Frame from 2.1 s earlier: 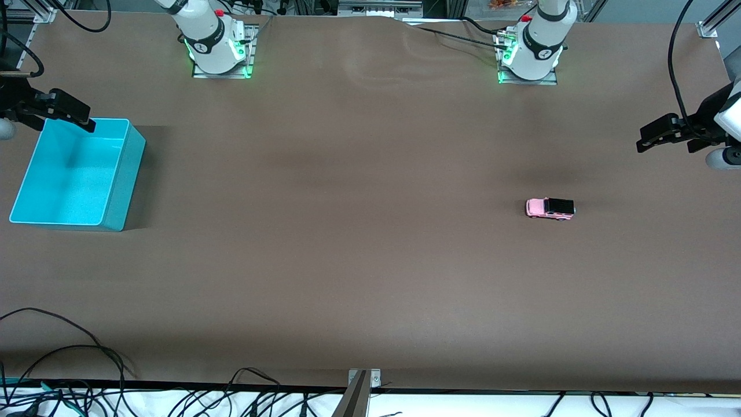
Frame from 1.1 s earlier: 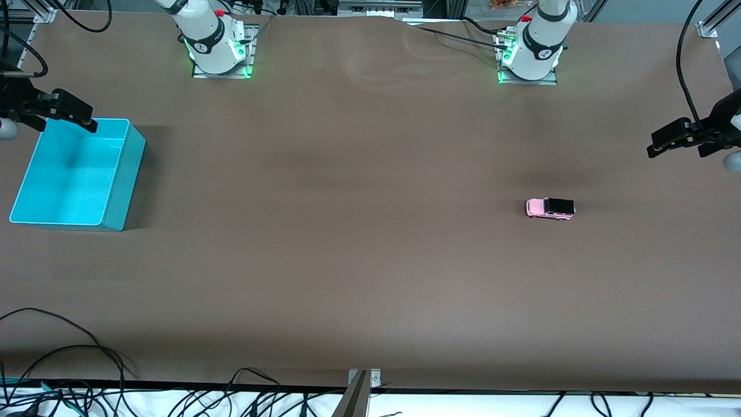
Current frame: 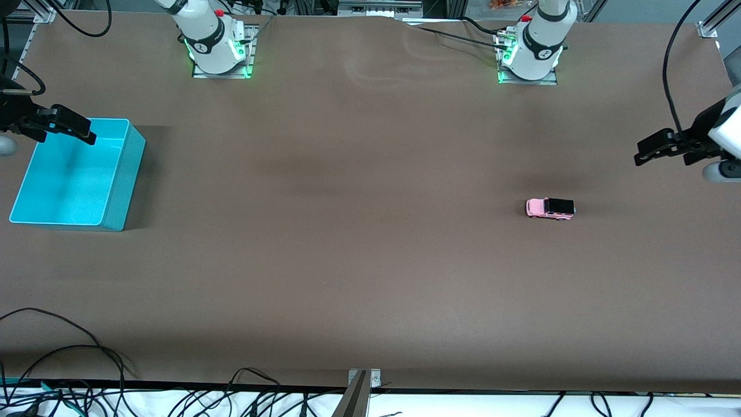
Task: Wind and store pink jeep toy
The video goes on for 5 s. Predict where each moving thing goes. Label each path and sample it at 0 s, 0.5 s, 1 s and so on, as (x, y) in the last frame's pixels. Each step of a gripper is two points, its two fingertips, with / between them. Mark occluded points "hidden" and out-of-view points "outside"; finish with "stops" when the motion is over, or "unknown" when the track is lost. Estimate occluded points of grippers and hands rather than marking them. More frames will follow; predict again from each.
robot's left gripper: (641, 160)/(687, 160) (615, 177)/(656, 174) (607, 194)/(641, 182) (594, 207)/(619, 185) (578, 214)/(590, 188) (566, 216)/(569, 187) (563, 220)/(561, 192) (557, 220)/(554, 198) (554, 218)/(552, 203) (555, 218)/(553, 203) (563, 218)/(561, 203)
robot's right gripper: (46, 138)/(92, 140) (46, 138)/(90, 144) (41, 143)/(84, 150) stops

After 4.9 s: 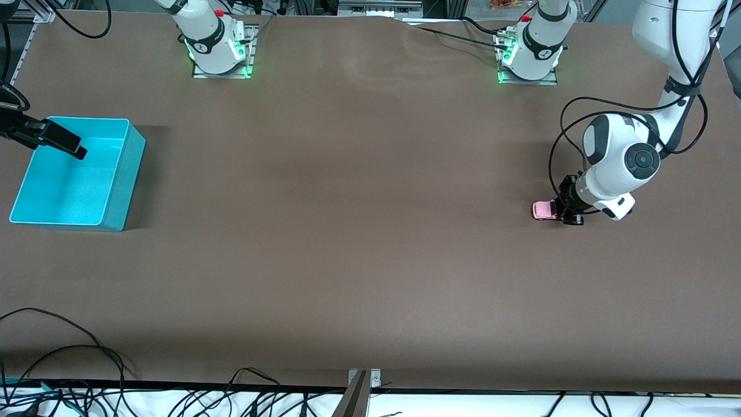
pink toy jeep: (557, 211) (575, 212) (593, 213) (604, 214) (614, 214) (627, 215) (618, 215) (567, 213) (500, 211) (401, 206) (288, 199)
robot's left gripper: (560, 218)/(559, 203) (580, 220)/(578, 204) (598, 221)/(595, 206) (610, 221)/(607, 206) (620, 222)/(617, 207) (636, 222)/(633, 208) (638, 227)/(634, 205) (657, 219)/(656, 188) (652, 203)/(664, 170) (663, 165)/(698, 143) (638, 154)/(680, 145)
robot's right gripper: (39, 146)/(82, 155) (39, 146)/(81, 155) (38, 146)/(81, 155) (37, 146)/(80, 156) (37, 147)/(80, 156) (37, 147)/(80, 156) (37, 147)/(80, 156) (37, 147)/(80, 156) (37, 147)/(80, 156) (39, 154)/(82, 163) (34, 159)/(76, 169)

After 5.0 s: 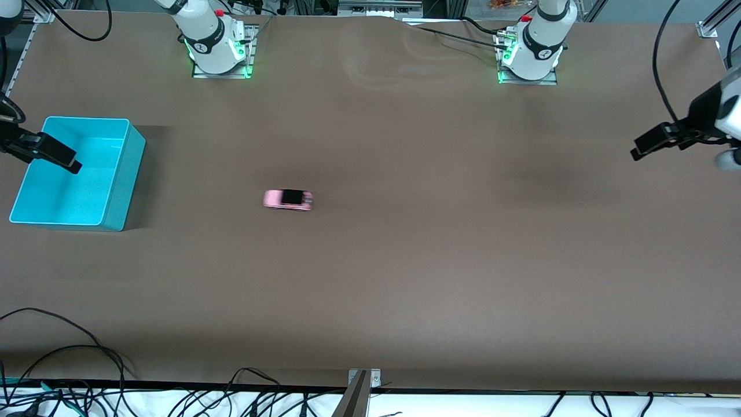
pink toy jeep: (288, 199) (204, 192) (154, 188) (154, 188) (154, 188) (154, 188) (154, 188) (154, 188) (154, 188) (152, 191) (150, 195)
robot's left gripper: (638, 154)/(680, 145) (624, 158)/(669, 156) (627, 157)/(673, 157) (626, 158)/(673, 160) (625, 161)/(671, 163) (619, 163)/(666, 167) (628, 166)/(676, 169) (632, 166)/(682, 169) (631, 169)/(680, 172) stops
robot's right gripper: (34, 159)/(76, 169) (15, 154)/(56, 166) (24, 146)/(63, 157) (51, 149)/(88, 160) (61, 153)/(93, 170) (87, 162)/(114, 183) (133, 167)/(149, 193) (147, 170)/(153, 199) (152, 174)/(151, 203) (155, 178)/(153, 200) (152, 188)/(150, 204)

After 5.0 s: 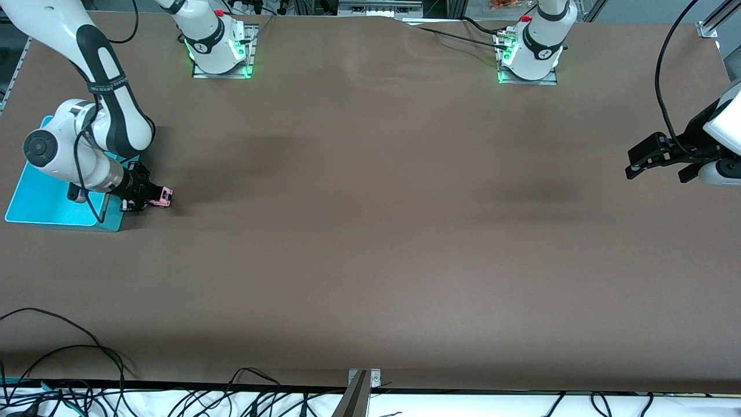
pink toy jeep: (150, 195) (130, 194) (82, 173) (56, 160) (71, 169) (85, 175) stops
robot's right gripper: (152, 188)/(150, 204) (131, 189)/(129, 207) (78, 166)/(77, 184) (55, 151)/(54, 168) (74, 163)/(73, 179) (86, 168)/(84, 184) (84, 163)/(82, 190) (60, 154)/(61, 186) (15, 140)/(25, 175) (12, 155)/(31, 187) (50, 163)/(85, 179)

